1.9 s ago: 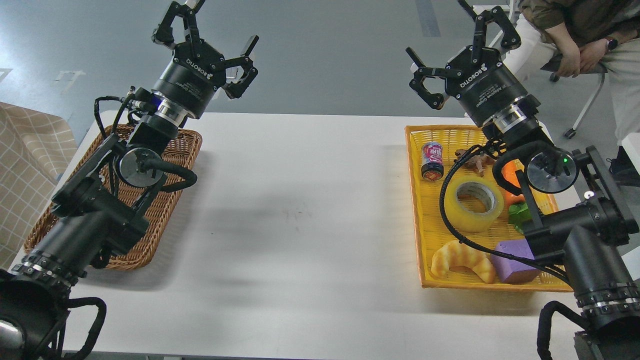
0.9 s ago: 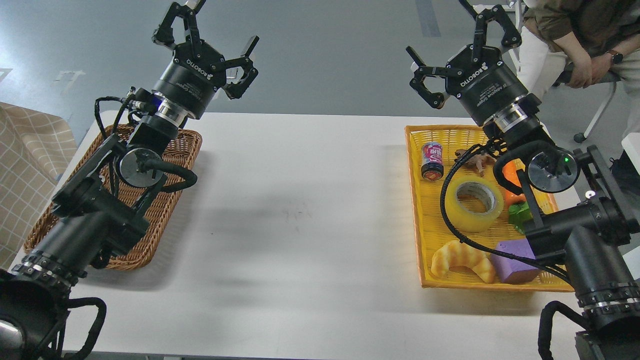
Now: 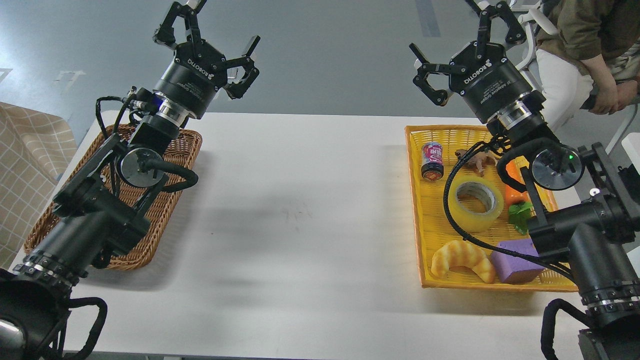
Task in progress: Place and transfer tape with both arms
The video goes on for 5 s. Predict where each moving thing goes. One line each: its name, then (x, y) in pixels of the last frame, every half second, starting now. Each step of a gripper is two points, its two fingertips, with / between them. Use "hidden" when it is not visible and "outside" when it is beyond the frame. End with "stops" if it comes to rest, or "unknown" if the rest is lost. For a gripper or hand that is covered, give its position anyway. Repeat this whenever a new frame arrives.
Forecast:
robot's right gripper: outside/(416, 40) outside/(422, 37) outside/(424, 41) outside/(445, 38) outside/(486, 48) (509, 50)/(513, 94) (522, 96)/(551, 118) (512, 134)/(552, 141) (493, 167)/(532, 169) (486, 175)/(524, 173) (482, 185)/(514, 184)

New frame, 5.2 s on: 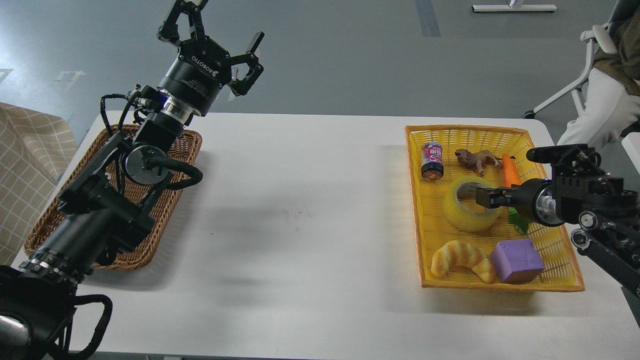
yellow tape roll: (473, 204) (473, 204) (473, 204) (471, 203) (467, 196) (470, 159) (421, 134) (361, 143) (326, 165) (318, 178) (321, 183)
robot's right gripper: (478, 192)/(508, 190) (480, 194)/(507, 193) (479, 197)/(502, 196) (482, 200)/(493, 200) (487, 196)/(487, 196) (489, 159)/(489, 159) (445, 124)/(445, 124) (375, 131)/(375, 131) (333, 158)/(333, 158) (332, 169)/(332, 169) (335, 174)/(335, 174)

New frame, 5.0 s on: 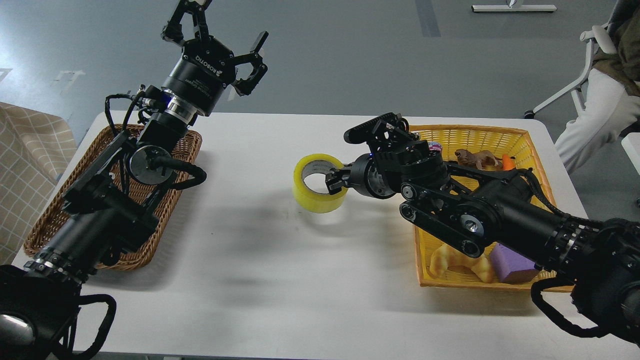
yellow tape roll: (321, 183) (321, 191) (321, 195) (323, 198) (323, 200) (324, 203) (324, 204) (325, 206) (326, 209) (327, 212) (327, 214)
robot's right gripper: (335, 174)/(335, 174) (335, 181)/(335, 181) (336, 186)/(336, 186) (337, 188)/(337, 188) (337, 192)/(337, 192) (338, 193)/(338, 193) (338, 194)/(338, 194) (338, 196)/(338, 196) (334, 200)/(344, 195) (324, 207)/(355, 191) (315, 187)/(350, 173)

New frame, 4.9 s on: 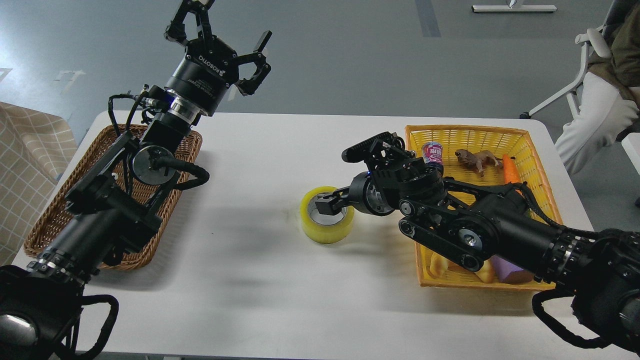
robot's left gripper: outside/(264, 30) outside/(264, 32) outside/(260, 34) outside/(255, 35) outside/(256, 36) (227, 8)/(262, 51) (234, 7)/(268, 51) (314, 54)/(309, 88) (322, 108)/(301, 124) (334, 133)/(306, 134) (323, 180)/(295, 158)
robot's right gripper: (320, 200)/(353, 184) (303, 167)/(340, 156) (342, 116)/(374, 127) (446, 13)/(435, 63) outside/(473, 9) outside/(462, 17) outside/(463, 20) (527, 1)/(470, 43) (533, 23)/(478, 62) (545, 40)/(490, 76) (552, 54)/(497, 86)

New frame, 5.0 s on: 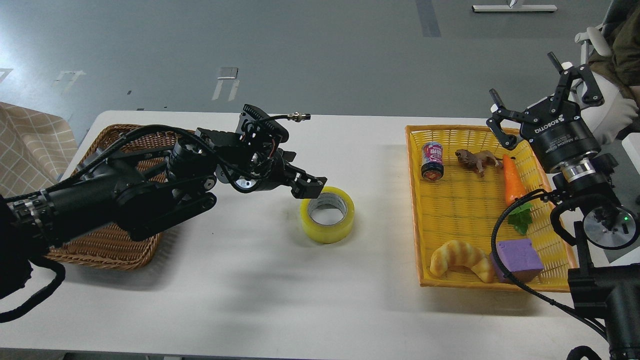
yellow tape roll: (327, 214) (327, 214) (327, 214) (327, 214) (332, 218) (302, 179) (262, 143) (169, 128) (135, 166) (129, 193) (131, 196)
robot's left gripper: (324, 181)/(296, 158) (324, 188)/(299, 168) (329, 199)/(305, 178) (323, 210)/(301, 191) (321, 204)/(321, 204) (310, 183)/(310, 183) (251, 126)/(251, 126) (164, 111)/(164, 111) (118, 153)/(118, 153) (112, 183)/(112, 183) (111, 190)/(111, 190)
robot's right gripper: (552, 54)/(497, 86) (552, 57)/(497, 89) (551, 58)/(497, 90) (551, 61)/(497, 92) (552, 61)/(498, 93) (556, 62)/(501, 92) (555, 61)/(500, 92) (552, 62)/(497, 92) (544, 63)/(491, 93) (544, 66)/(490, 96) (543, 69)/(490, 99)

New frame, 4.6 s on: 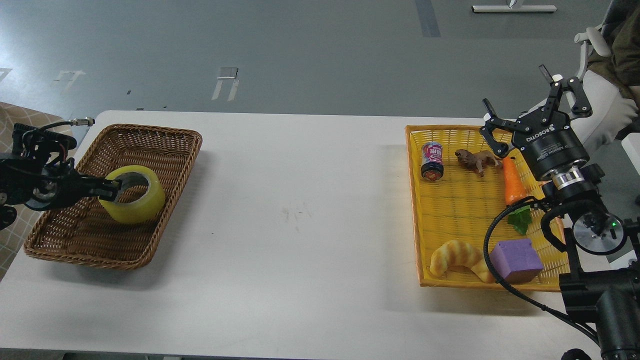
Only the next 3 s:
robot's left gripper: (114, 184)/(114, 184) (111, 190)/(110, 189) (122, 183)/(89, 179) (170, 53)/(141, 66) outside/(238, 3) outside (219, 11)/(257, 54)
robot's right gripper: (543, 67)/(490, 97) (543, 69)/(490, 99) (543, 69)/(490, 99) (544, 64)/(490, 95) (548, 49)/(493, 82) (573, 8)/(513, 47) (541, 28)/(489, 63)

